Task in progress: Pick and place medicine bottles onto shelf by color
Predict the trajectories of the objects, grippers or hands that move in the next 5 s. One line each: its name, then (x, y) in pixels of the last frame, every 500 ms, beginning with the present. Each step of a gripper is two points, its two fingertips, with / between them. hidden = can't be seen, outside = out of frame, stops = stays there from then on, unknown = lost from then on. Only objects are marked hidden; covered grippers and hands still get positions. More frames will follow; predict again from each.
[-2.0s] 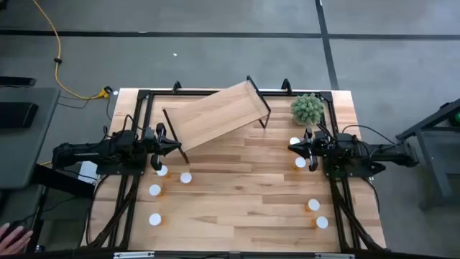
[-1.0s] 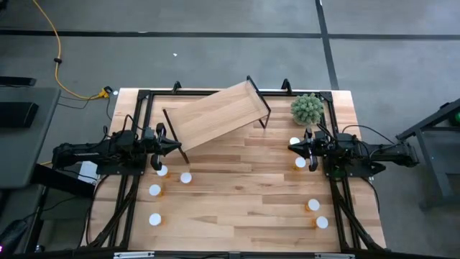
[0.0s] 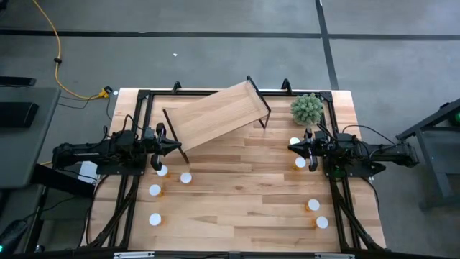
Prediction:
orange medicine bottle with white cap: (293, 144) (293, 144) (293, 144) (293, 144) (293, 144) (293, 144) (293, 144) (293, 144) (292, 143) (280, 134) (272, 127)
robot's right gripper: (287, 148)/(287, 148) (287, 147)/(287, 147) (287, 147)/(287, 147) (290, 138)/(290, 138) (305, 112)/(305, 111) (287, 139)/(298, 136) (287, 143)/(303, 141) (285, 143)/(301, 141) (288, 144)/(298, 142) (290, 142)/(299, 140) (263, 117)/(271, 113)

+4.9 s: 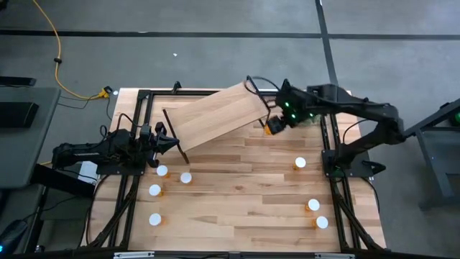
orange medicine bottle with white cap: (272, 127) hidden (259, 111) stops
robot's left gripper: (179, 142)/(179, 142) (179, 142)/(179, 142) (179, 142)/(179, 142) (179, 142)/(179, 142) (179, 142)/(179, 142) (178, 141)/(178, 141) (178, 141)/(178, 141) (176, 135)/(176, 135) (185, 123)/(186, 127) (186, 114)/(187, 126) (186, 116)/(187, 127)
robot's right gripper: (270, 126)/(278, 123) (255, 110)/(263, 105) (255, 108)/(264, 104) (254, 108)/(263, 103) (253, 107)/(264, 101) (249, 102)/(258, 94) (267, 125)/(275, 116) (266, 137)/(268, 129) (268, 134)/(271, 123) (269, 133)/(272, 123) (299, 147)/(310, 142)

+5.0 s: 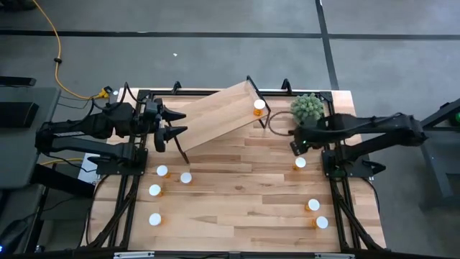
orange medicine bottle with white cap: (299, 163) (299, 163) (299, 163) (299, 163) (299, 162) (284, 139) (270, 120) (265, 114) (262, 111) stops
robot's right gripper: (299, 147)/(310, 142) (294, 158)/(305, 156) (294, 163)/(306, 160) (294, 165)/(305, 162) (295, 166)/(304, 164) (276, 139)/(283, 134) (265, 122)/(272, 115) (264, 115)/(272, 109) (261, 112)/(268, 106) stops

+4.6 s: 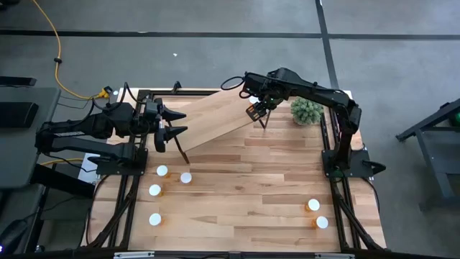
robot's right gripper: (261, 111)/(269, 106) (261, 111)/(269, 105) (259, 111)/(267, 106) (258, 111)/(266, 105) (259, 111)/(267, 105) (260, 112)/(267, 105) (259, 111)/(267, 105) (258, 111)/(268, 103) (255, 108)/(265, 99) (265, 106)/(275, 95) (268, 122)/(272, 115)

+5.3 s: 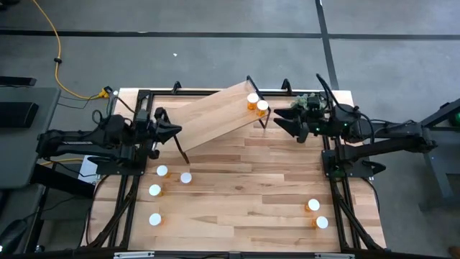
orange medicine bottle with white cap: (262, 108) (262, 108) (262, 108) (261, 106) (258, 102) stops
robot's right gripper: (274, 119)/(273, 111) (265, 122)/(267, 120) (263, 118)/(263, 118) (259, 113)/(259, 113) (258, 109)/(258, 109) (259, 106)/(259, 106) (250, 114)/(250, 114) (236, 102)/(236, 102) (239, 102)/(239, 102) (243, 97)/(243, 97) (244, 94)/(244, 94)

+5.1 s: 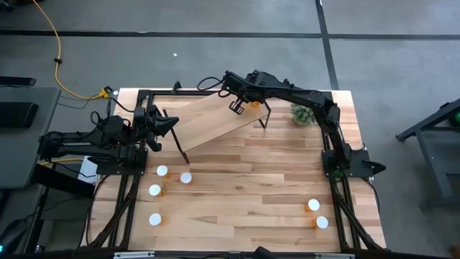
orange medicine bottle with white cap: (312, 205) (312, 205) (312, 205) (312, 205) (312, 205) (312, 205) hidden hidden hidden hidden (282, 186)
robot's right gripper: (245, 93)/(245, 93) (239, 98)/(239, 98) (258, 133)/(258, 133) (257, 134)/(257, 133) (287, 169)/(291, 161) (311, 201)/(324, 194) (309, 207)/(322, 200) (305, 207)/(319, 202) (308, 208)/(318, 203) (307, 208)/(315, 203) (271, 162)/(277, 156)

